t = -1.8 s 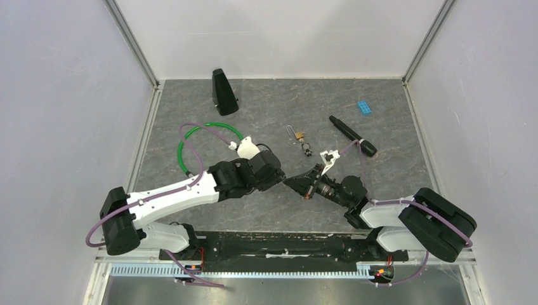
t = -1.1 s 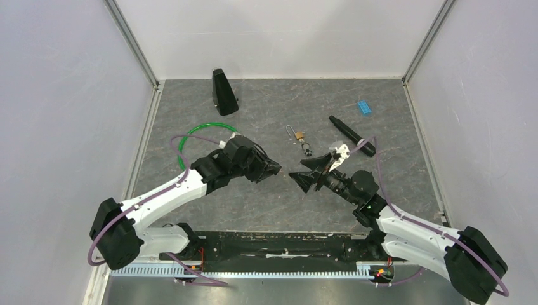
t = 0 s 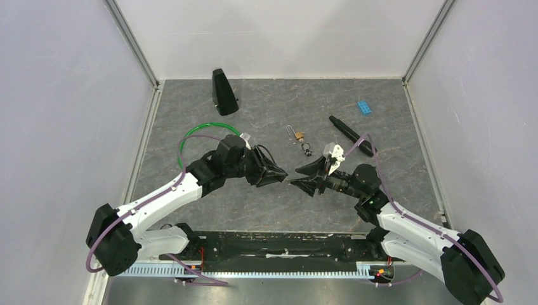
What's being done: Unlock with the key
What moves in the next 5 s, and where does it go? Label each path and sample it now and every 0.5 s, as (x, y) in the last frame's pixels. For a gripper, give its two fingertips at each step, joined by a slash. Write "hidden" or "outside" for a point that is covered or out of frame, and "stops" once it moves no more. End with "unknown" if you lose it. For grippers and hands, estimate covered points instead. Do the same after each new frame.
black cable padlock: (271, 162) (272, 160) (272, 158) (273, 158) (276, 149) (280, 141) (285, 142) (285, 141) (281, 140) (274, 143) (272, 144)
small silver keys: (288, 180) (289, 178) (290, 177) (290, 176) (291, 169) (292, 166) (292, 169) (293, 169) (291, 167) (285, 167) (286, 169)
robot's left gripper: (279, 178)/(284, 172) (280, 176)/(285, 170) (282, 174)/(286, 169) (283, 175)/(288, 169) (285, 166)/(289, 162) (290, 157)/(292, 154) (293, 157)/(294, 156) (289, 162)/(297, 160) (284, 163)/(295, 159) (284, 161)/(288, 159) (284, 161)/(285, 161)
robot's right gripper: (291, 180)/(295, 170) (290, 179)/(292, 173) (290, 176)/(291, 175) (290, 175)/(290, 175) (289, 169)/(289, 169) (291, 163)/(291, 162) (291, 165)/(291, 165) (288, 163)/(288, 163) (287, 165)/(287, 164) stops

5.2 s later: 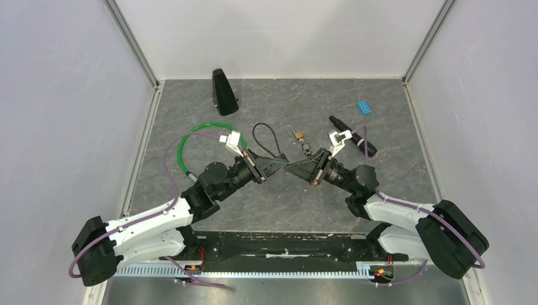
black cable padlock: (271, 144) (273, 146) (275, 149) (286, 155) (288, 161) (293, 163) (289, 158) (277, 152) (273, 152) stops
small silver keys: (286, 169) (286, 172) (286, 176) (294, 183) (295, 193) (290, 195) (284, 188) (279, 180) stops
robot's left gripper: (285, 160)/(286, 160) (281, 157)/(281, 157) (286, 167)/(287, 167) (296, 176)/(297, 176) (299, 187)/(299, 188) (293, 191)/(294, 191) (281, 176)/(283, 175) (280, 176)/(282, 175) (261, 173)/(278, 167) (202, 153)/(224, 144) (154, 167)/(174, 156)
robot's right gripper: (285, 167)/(285, 167) (294, 166)/(293, 163) (293, 153)/(298, 147) (291, 157)/(293, 153) (295, 144)/(296, 144) (299, 144)/(312, 138) (316, 145)/(338, 139) (321, 146)/(345, 141) (327, 149)/(351, 144) (359, 149)/(389, 150) (369, 156)/(399, 160)

